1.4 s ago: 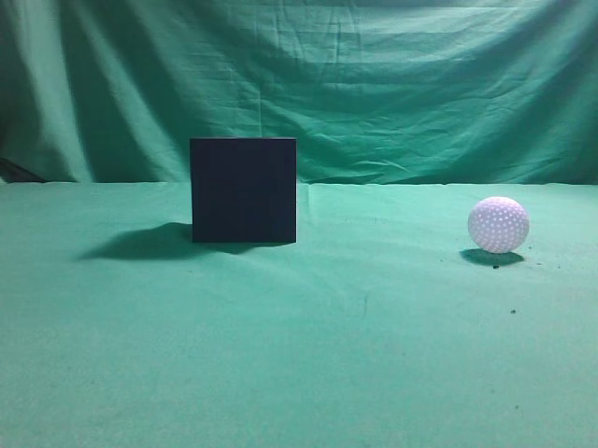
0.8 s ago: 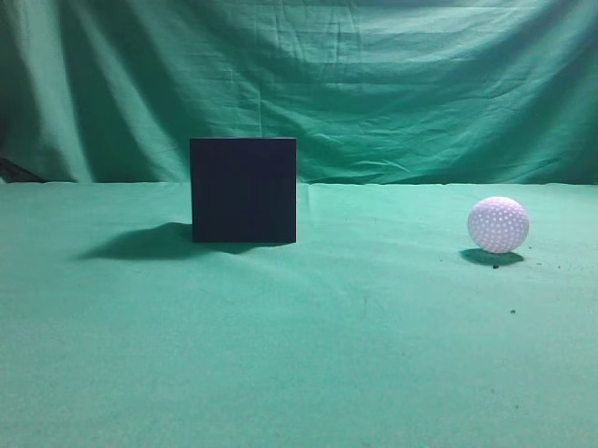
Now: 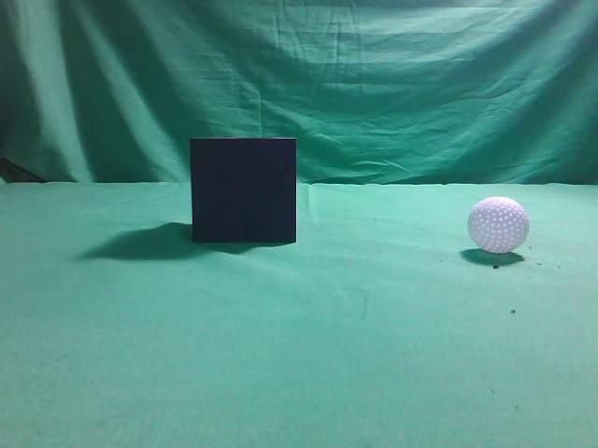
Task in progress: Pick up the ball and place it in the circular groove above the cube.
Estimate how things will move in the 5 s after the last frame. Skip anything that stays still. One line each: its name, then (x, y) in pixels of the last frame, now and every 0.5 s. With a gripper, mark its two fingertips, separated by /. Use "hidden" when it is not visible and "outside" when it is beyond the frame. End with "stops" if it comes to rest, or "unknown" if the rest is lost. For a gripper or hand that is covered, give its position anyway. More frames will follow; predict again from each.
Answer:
white dimpled ball: (498, 225) (498, 225) (498, 225) (498, 225) (458, 177) (386, 91) (320, 27) (290, 73) (260, 120) (248, 138) (248, 138)
robot's right gripper: outside outside (580, 47)/(580, 47) (481, 181)/(534, 175) (454, 233)/(508, 224) (464, 218)/(498, 212) (273, 21)/(307, 27) (231, 112)/(264, 114) (220, 127)/(271, 128) (238, 38)/(276, 44) outside

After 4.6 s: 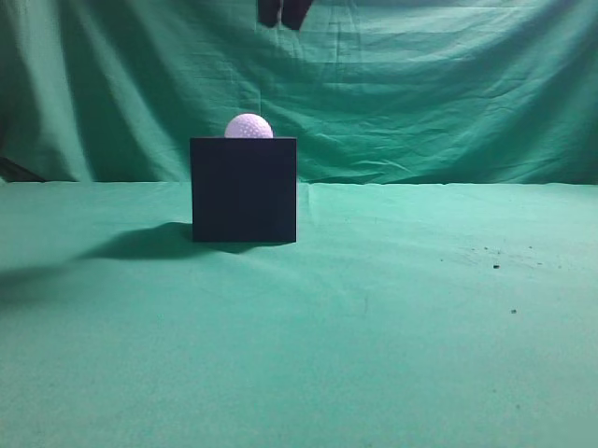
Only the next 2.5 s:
robot's right gripper: (266, 22)/(284, 24) outside outside stops

